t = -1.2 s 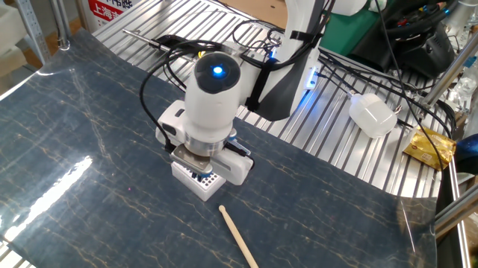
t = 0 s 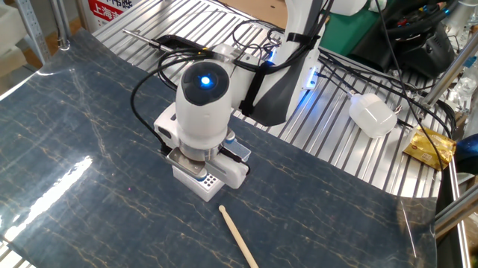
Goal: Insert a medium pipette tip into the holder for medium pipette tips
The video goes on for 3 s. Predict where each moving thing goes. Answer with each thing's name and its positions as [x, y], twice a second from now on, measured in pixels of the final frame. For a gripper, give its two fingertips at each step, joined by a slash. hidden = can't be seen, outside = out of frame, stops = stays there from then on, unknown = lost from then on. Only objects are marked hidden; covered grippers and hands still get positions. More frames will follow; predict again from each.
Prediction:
gripper: [199, 175]/[200, 176] [197, 167]/[198, 168] [195, 165]/[196, 166] [195, 169]/[196, 170] stops

